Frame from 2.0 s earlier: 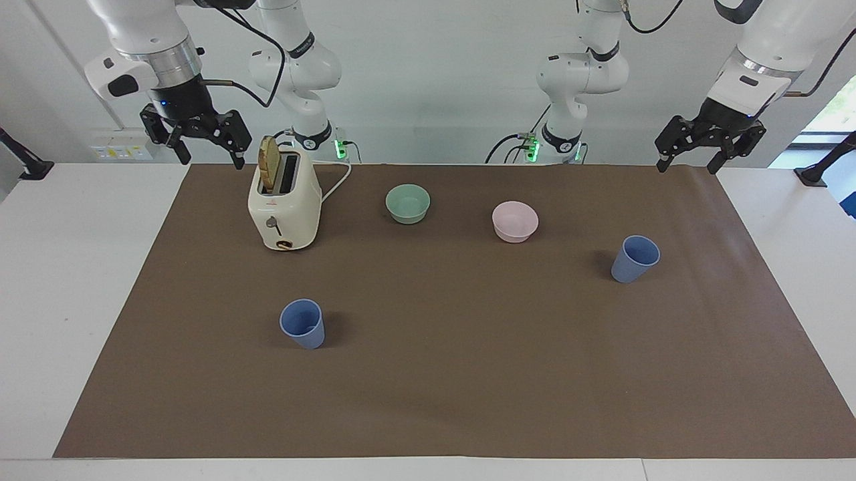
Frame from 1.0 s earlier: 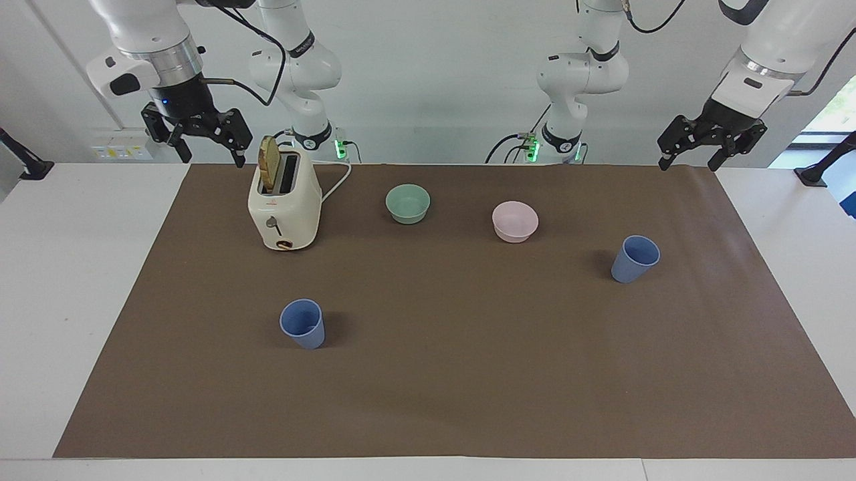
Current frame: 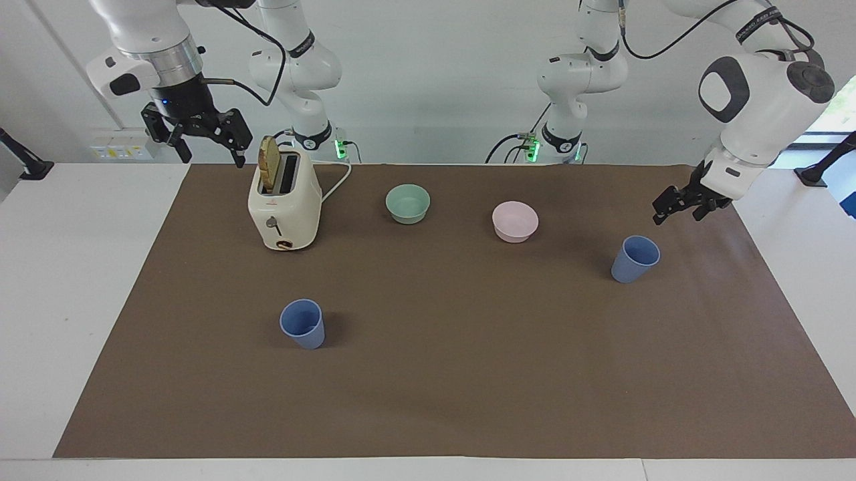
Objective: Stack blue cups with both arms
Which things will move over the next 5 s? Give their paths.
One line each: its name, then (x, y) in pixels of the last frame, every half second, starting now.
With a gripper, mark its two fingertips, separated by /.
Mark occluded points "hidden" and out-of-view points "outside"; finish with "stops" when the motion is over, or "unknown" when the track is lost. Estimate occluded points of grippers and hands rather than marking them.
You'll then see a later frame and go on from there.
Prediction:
blue cup: (635, 259) (635, 259) (635, 259) (639, 260) (649, 268) (591, 285) (521, 288) (482, 283) (473, 280) stops
robot's left gripper: (659, 222)/(696, 218) (650, 241)/(684, 236) (638, 253)/(668, 248) (646, 255)/(649, 255) (672, 259)/(673, 259) (603, 276)/(604, 276) (526, 281)/(527, 280) (485, 275)/(487, 275) (487, 274)/(488, 273) (478, 272)/(484, 269) (487, 276)/(517, 264)

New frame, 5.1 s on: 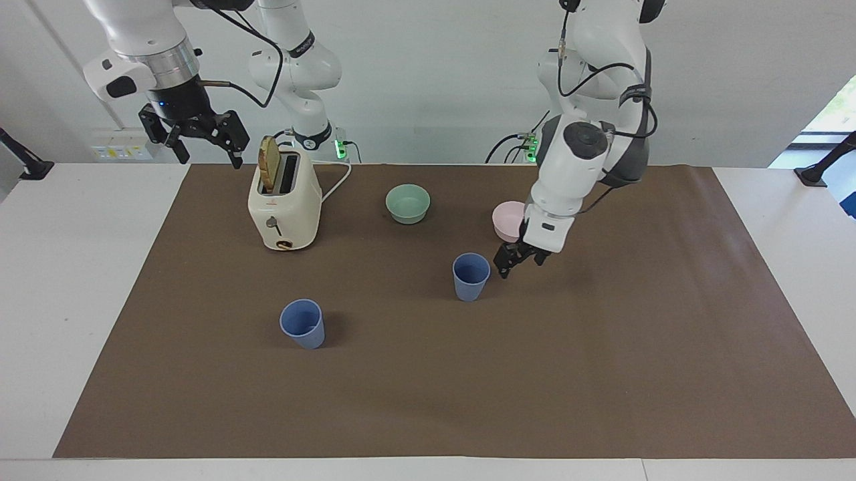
blue cup: (302, 323) (302, 323) (302, 323) (302, 323) (302, 323) (302, 323) (302, 323) (301, 321) (301, 295) (338, 215) (385, 205)
robot's left gripper: (507, 276)/(539, 264) (596, 255)/(632, 249) (629, 235)/(669, 235) (648, 200)/(691, 202) (660, 159)/(706, 160) stops
robot's right gripper: (188, 160)/(237, 165) (192, 178)/(242, 182) (209, 233)/(258, 236) (233, 286)/(279, 288) (250, 309)/(295, 309) (258, 314)/(300, 314) (265, 319)/(297, 319) (281, 320)/(283, 320) (280, 292)/(282, 292) (314, 207)/(317, 207) (363, 199)/(365, 199)

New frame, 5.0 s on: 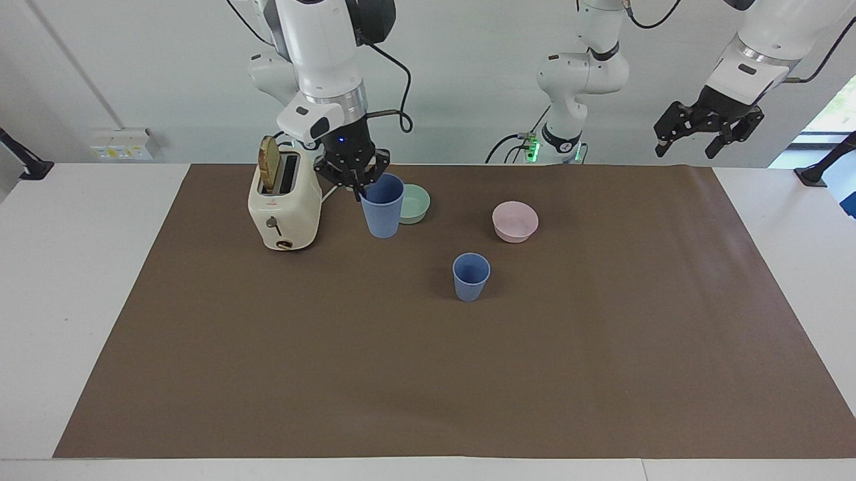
blue cup: (383, 204) (443, 214) (467, 222) (471, 237) (475, 254) (475, 260) (473, 267) stops
robot's right gripper: (360, 198)/(363, 198) (420, 207)/(423, 207) (448, 216)/(450, 216) (451, 229)/(453, 229) (456, 251)/(458, 251) (456, 254)/(458, 254) (456, 260)/(459, 260) (445, 258)/(474, 257) (379, 225)/(425, 227) (246, 195)/(295, 200) (216, 168)/(265, 175)

